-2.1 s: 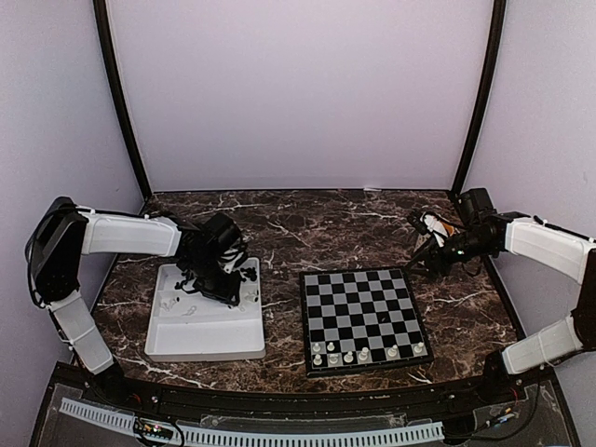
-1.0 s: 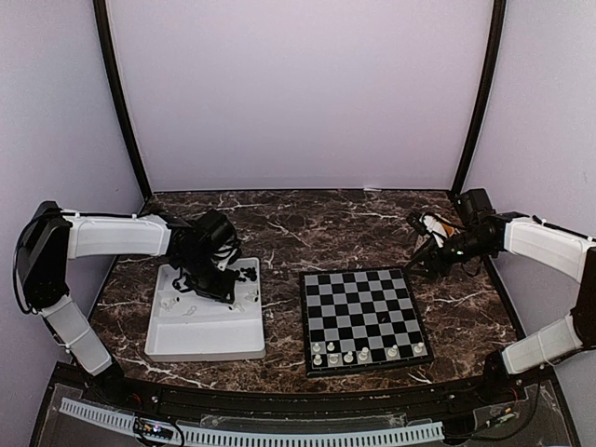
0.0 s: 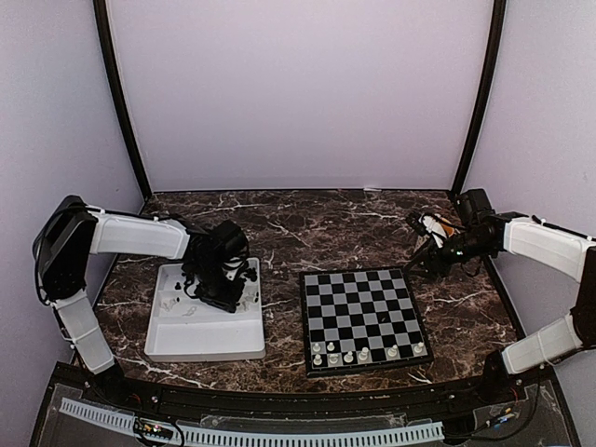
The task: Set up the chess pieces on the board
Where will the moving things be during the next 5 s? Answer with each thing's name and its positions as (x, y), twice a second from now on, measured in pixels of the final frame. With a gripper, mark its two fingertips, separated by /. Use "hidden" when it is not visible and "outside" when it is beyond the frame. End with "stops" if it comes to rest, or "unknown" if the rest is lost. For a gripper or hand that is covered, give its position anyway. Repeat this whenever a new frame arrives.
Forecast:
white pawn: (240, 305) (240, 301) hidden hidden hidden hidden (285, 277) (296, 277) (299, 277) hidden hidden
robot's left gripper: (232, 311)/(234, 311) (228, 290)/(230, 291) (233, 298)/(244, 297) (240, 301)/(248, 300) (231, 303)/(236, 303) (235, 289)/(239, 291) (278, 277)/(282, 281) (295, 280)/(298, 286) (296, 278)/(300, 284) (295, 277)/(299, 283) (292, 275)/(299, 286)
robot's right gripper: (405, 270)/(412, 259) (387, 265)/(391, 254) (381, 267)/(385, 257) (381, 271)/(386, 260) (381, 271)/(385, 260) (375, 256)/(378, 245) (320, 254)/(320, 250) (302, 268)/(300, 268) (300, 272)/(298, 272) (298, 275)/(297, 276) (297, 277)/(297, 276)

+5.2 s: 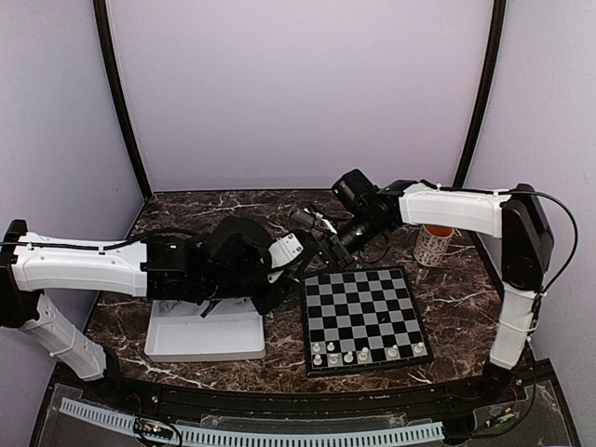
robot's left gripper: (289, 272)/(298, 286) (246, 248)/(268, 271) (239, 246)/(264, 261) (246, 246)/(272, 258) (246, 247)/(272, 258) (246, 247)/(271, 258) (238, 255)/(264, 266) (210, 294)/(229, 297) (220, 305)/(241, 306) (235, 297)/(249, 299) (233, 291)/(243, 294)
robot's right gripper: (299, 277)/(298, 276) (339, 289)/(339, 287) (383, 319)/(383, 316) (408, 330)/(408, 327) (414, 330)/(414, 327) (414, 334)/(414, 332) (416, 337)/(416, 324) (398, 316)/(400, 302) (393, 314)/(395, 300) stops

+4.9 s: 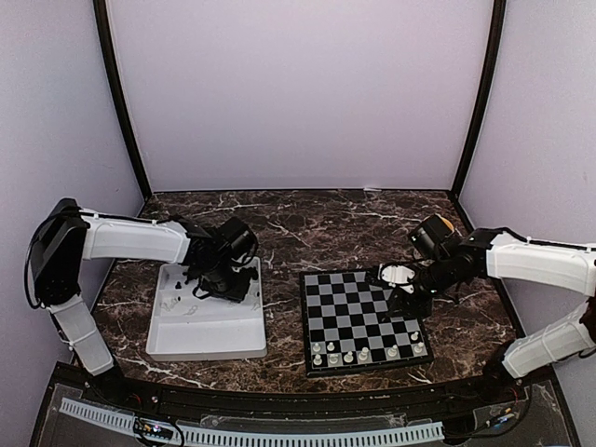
white knight: hidden hidden hidden hidden (251, 247) (267, 231) (273, 225) stops
robot's left gripper: (233, 295)/(243, 297) (231, 290)/(242, 294) (231, 299)/(240, 304) (233, 298)/(238, 301) (247, 239)/(252, 237) (264, 227)/(268, 223) (274, 222)/(276, 217) stops
robot's right gripper: (389, 314)/(391, 301) (384, 310)/(385, 297) (384, 310)/(385, 297) (383, 310)/(385, 297) (344, 255)/(348, 243) (291, 224)/(298, 213) (272, 224)/(280, 213) (270, 227)/(279, 215) (270, 232)/(280, 219) (272, 230)/(279, 222) (278, 225)/(279, 223)

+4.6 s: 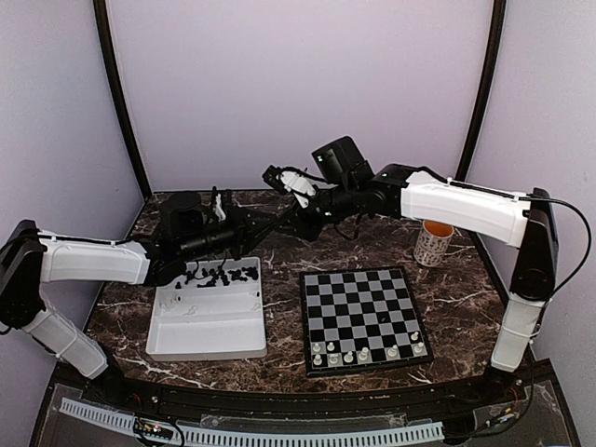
white knight: (276, 225) (277, 225) (332, 234) (390, 300) (409, 330) (409, 344) (407, 348) stops
robot's left gripper: (275, 225)/(276, 219) (273, 228)/(276, 219) (237, 193)/(254, 183) (215, 203)/(237, 199) (211, 210)/(234, 207) (207, 212)/(230, 208) (206, 216)/(229, 212) (207, 219)/(229, 215) (208, 219)/(230, 215) (208, 219)/(230, 215) (204, 231)/(226, 230)
robot's right gripper: (274, 229)/(278, 223) (280, 224)/(281, 223) (335, 231)/(336, 230) (399, 293)/(399, 291) (419, 326)/(418, 325) (415, 339)/(414, 338) (414, 343)/(414, 342) (414, 344)/(413, 342) (413, 345)/(410, 341) (413, 347)/(410, 341) (406, 324)/(402, 315)

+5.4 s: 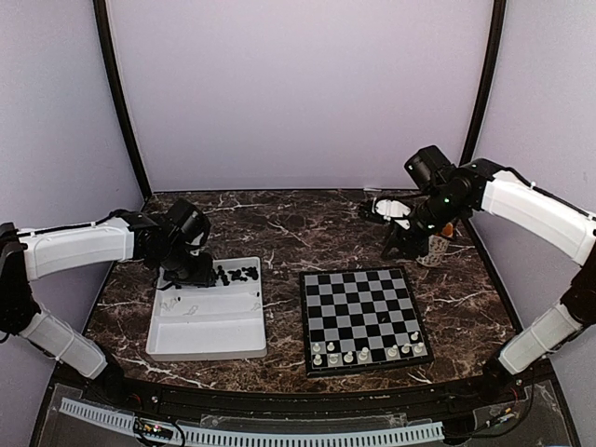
white bishop: (190, 311) (190, 311) (190, 311) (190, 311) (190, 311) (186, 310) (182, 307) (180, 307) (186, 299) (197, 285) (208, 270)
robot's left gripper: (197, 279)/(213, 280) (179, 302)/(193, 303) (188, 304)/(199, 305) (196, 298)/(200, 298) (191, 293)/(202, 294) (196, 309)/(202, 310) (185, 294)/(197, 296) (172, 300)/(183, 301) (179, 303)/(186, 303) (182, 254)/(188, 252) (206, 262)/(210, 256)
robot's right gripper: (383, 257)/(385, 245) (368, 260)/(370, 249) (366, 265)/(368, 254) (364, 265)/(366, 255) (365, 263)/(367, 253) (363, 265)/(365, 256) (362, 268)/(364, 258) (360, 269)/(362, 260) (360, 269)/(362, 260) (355, 259)/(357, 249) (283, 241)/(289, 229)

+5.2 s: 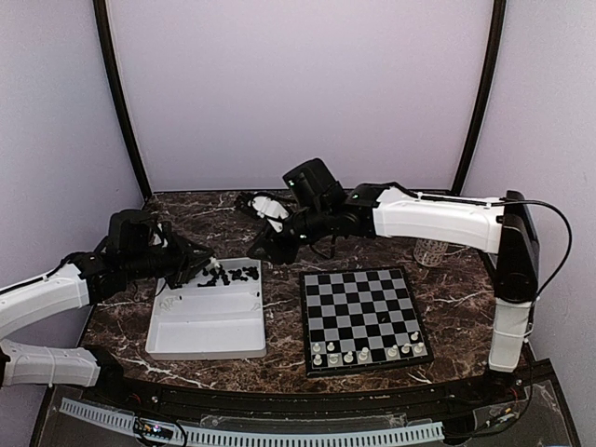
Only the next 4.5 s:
white bishop: (213, 264) (215, 261) (217, 258) (216, 256) (221, 256) (259, 269) (334, 307) (380, 334) (381, 346) (379, 351)
robot's left gripper: (210, 258)/(213, 252) (215, 256)/(216, 249) (216, 256)/(217, 249) (215, 256)/(216, 249) (213, 255)/(215, 247) (201, 229)/(216, 211) (183, 215)/(215, 210) (180, 218)/(206, 208) (183, 219)/(208, 209) (184, 220)/(209, 210)
robot's right gripper: (249, 255)/(255, 243) (216, 266)/(223, 252) (214, 261)/(221, 249) (215, 261)/(223, 249) (219, 257)/(222, 253) (273, 265)/(275, 260) (362, 301)/(360, 296) (396, 335)/(393, 331) (389, 342)/(386, 338) (387, 347)/(384, 343)

